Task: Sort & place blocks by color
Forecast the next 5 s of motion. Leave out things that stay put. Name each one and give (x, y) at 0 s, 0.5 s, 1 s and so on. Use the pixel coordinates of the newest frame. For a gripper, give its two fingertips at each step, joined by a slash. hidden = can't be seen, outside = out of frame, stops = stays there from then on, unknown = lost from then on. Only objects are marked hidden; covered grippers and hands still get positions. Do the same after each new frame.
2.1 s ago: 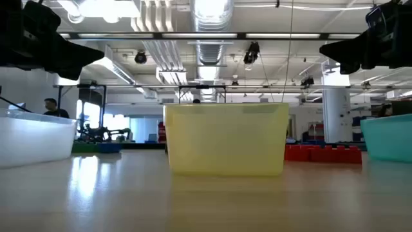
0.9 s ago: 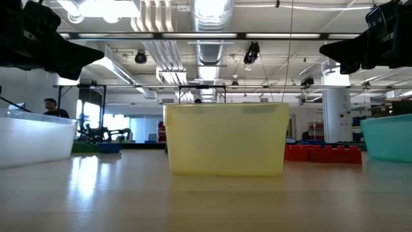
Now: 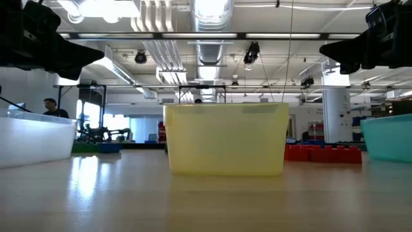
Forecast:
robot's left gripper: (102, 60)/(102, 60) (104, 39)/(104, 39) (97, 8)/(97, 8) outside outside outside outside stops
robot's right gripper: (319, 62)/(318, 63) (318, 57)/(317, 59) (317, 57)/(316, 59) (305, 47)/(305, 48) (285, 57)/(285, 58) (286, 93)/(287, 93) (280, 109)/(288, 109) (274, 121)/(276, 118) (276, 139)/(280, 135) (275, 145)/(280, 141) (277, 144)/(279, 142)

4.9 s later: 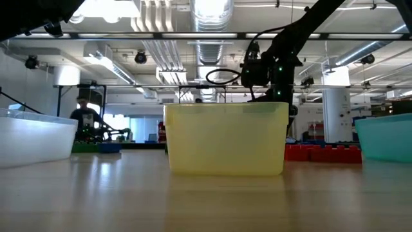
robot's left gripper: outside outside outside outside outside outside outside (104, 1)/(104, 1) (143, 28)/(143, 28) (163, 76)/(163, 76) (163, 120)/(163, 120)
robot's right gripper: (276, 144)/(279, 142) (272, 135)/(274, 134) (255, 91)/(257, 92) (233, 64)/(234, 67) (218, 82)/(218, 86) (228, 141)/(227, 140) (235, 118)/(233, 120) (259, 61)/(254, 66) (280, 29)/(275, 35) (311, 17)/(303, 24) (323, 25)/(314, 32)

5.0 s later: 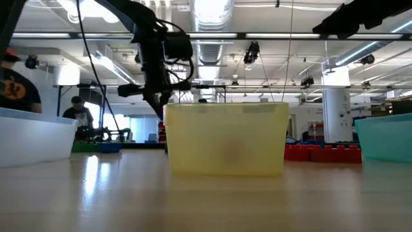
green block: (176, 148) (176, 148) (176, 148) (173, 148) (170, 148) hidden hidden (127, 63) (66, 77) (36, 94) hidden
robot's left gripper: (163, 120)/(163, 120) (176, 134)/(176, 134) (168, 137)/(180, 138) (160, 143)/(175, 144) (158, 150)/(173, 150) (160, 149)/(168, 150) (171, 111)/(178, 112) (130, 67)/(125, 67) (75, 81)/(60, 79) (36, 96)/(19, 95) (23, 115)/(4, 116)
robot's right gripper: (323, 25)/(314, 32) (324, 34)/(316, 40) (324, 33)/(315, 39) (324, 30)/(315, 35) stops

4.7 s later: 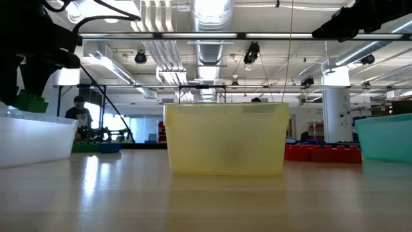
robot's left gripper: (31, 102)/(13, 102) (24, 117)/(6, 118) (28, 116)/(3, 118) (78, 83)/(63, 82) (135, 75)/(146, 72) (129, 115)/(142, 116) (101, 126)/(114, 130) (99, 136)/(113, 140) (97, 138)/(117, 143) (101, 145)/(121, 148) (106, 149)/(116, 150)

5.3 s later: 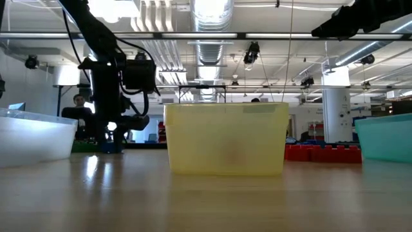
blue block: (111, 148) (149, 117) (209, 23) (226, 1) (229, 1) hidden hidden hidden (358, 49) (406, 68) (409, 108)
robot's left gripper: (108, 148)/(117, 149) (147, 117)/(155, 116) (211, 21)/(214, 15) outside outside outside outside (234, 11)/outside (200, 48)/(204, 42) (192, 37)/(198, 32) (193, 37)/(198, 33)
robot's right gripper: (321, 29)/(313, 34) (312, 18)/(305, 24) outside outside outside outside outside outside (285, 40)/(284, 45) outside outside

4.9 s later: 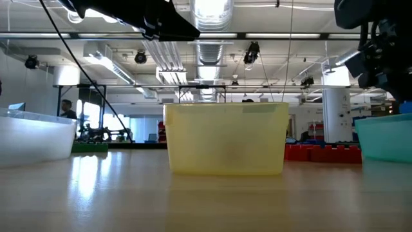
robot's left gripper: (193, 37)/(198, 33) (193, 37)/(198, 33) (192, 41)/(197, 36) (181, 56)/(192, 49) (167, 111)/(179, 109) (177, 132)/(177, 132) (176, 142)/(176, 142) (161, 134)/(162, 134) (162, 125)/(165, 124) (156, 138)/(171, 137) (156, 141)/(172, 140)
robot's right gripper: outside outside/(411, 115) (333, 79)/(327, 79) (273, 49)/(272, 48) (279, 25)/(279, 25) (283, 30)/(283, 29) (283, 30)/(283, 30) (283, 31)/(283, 31) stops

